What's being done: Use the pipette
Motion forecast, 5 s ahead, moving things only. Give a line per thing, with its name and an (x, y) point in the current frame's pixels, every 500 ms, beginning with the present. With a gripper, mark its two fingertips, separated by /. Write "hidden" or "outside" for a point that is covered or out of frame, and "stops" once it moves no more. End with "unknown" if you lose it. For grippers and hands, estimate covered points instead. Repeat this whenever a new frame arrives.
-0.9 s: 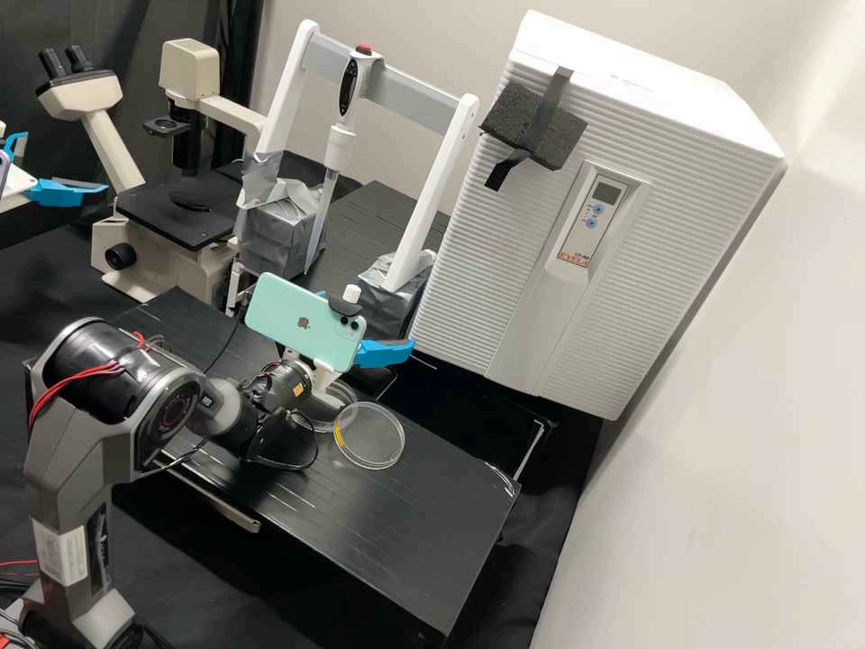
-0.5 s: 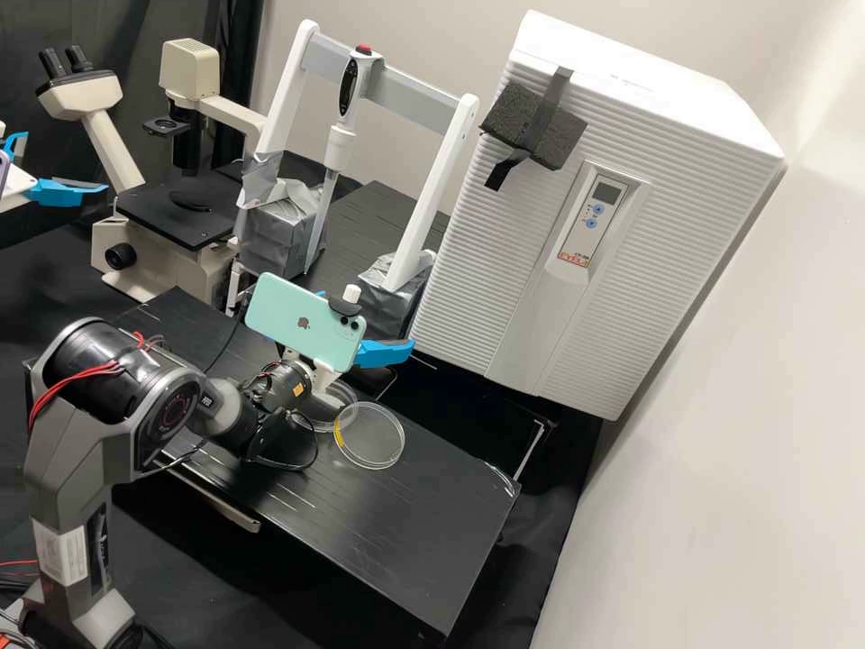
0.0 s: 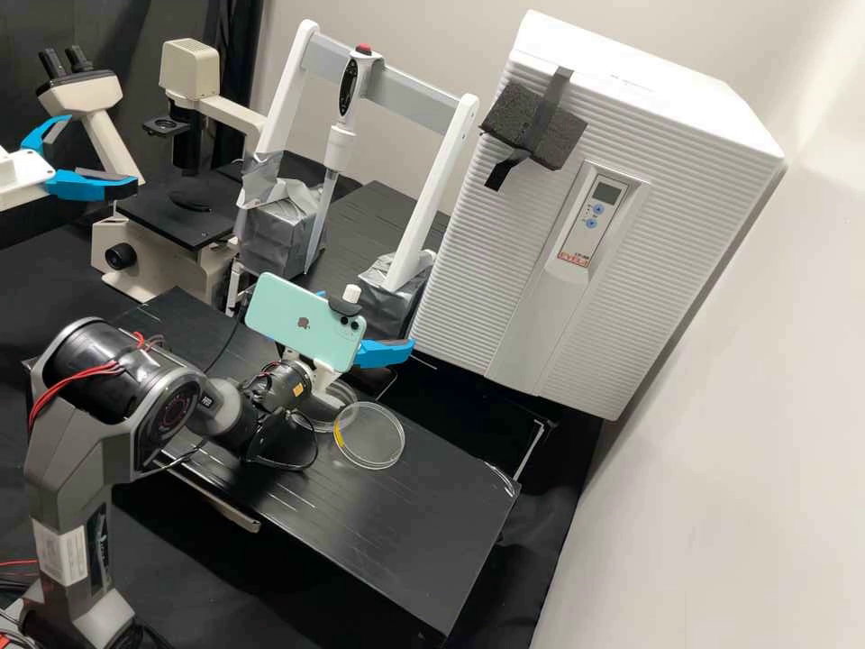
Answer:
robot's right gripper: (412, 350)/(316, 295) (412, 350)/(316, 295) (401, 293)/(294, 238) (388, 206)/(274, 156) (393, 172)/(282, 125) (364, 152)/(335, 140) (366, 147)/(336, 135) (366, 148)/(337, 137) (364, 138)/(334, 127) stops

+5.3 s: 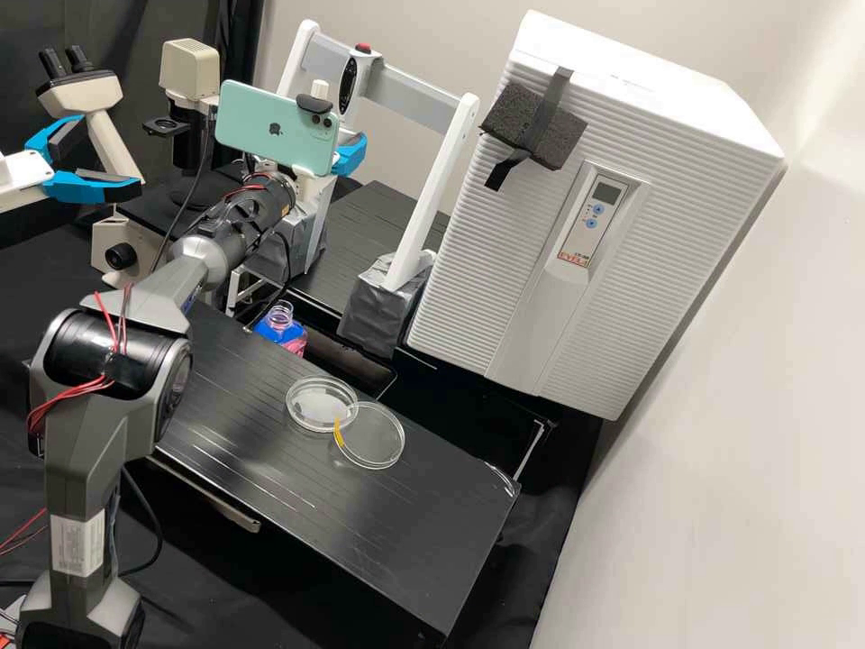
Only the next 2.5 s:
white pipette with red button: (338, 147) (354, 117) (355, 137) (351, 161) (332, 170) (324, 194)
robot's right gripper: (361, 135)/(331, 124) (379, 109)/(348, 94) (384, 130)/(353, 110) (381, 152)/(351, 131) (358, 160)/(328, 140) (349, 185)/(320, 167)

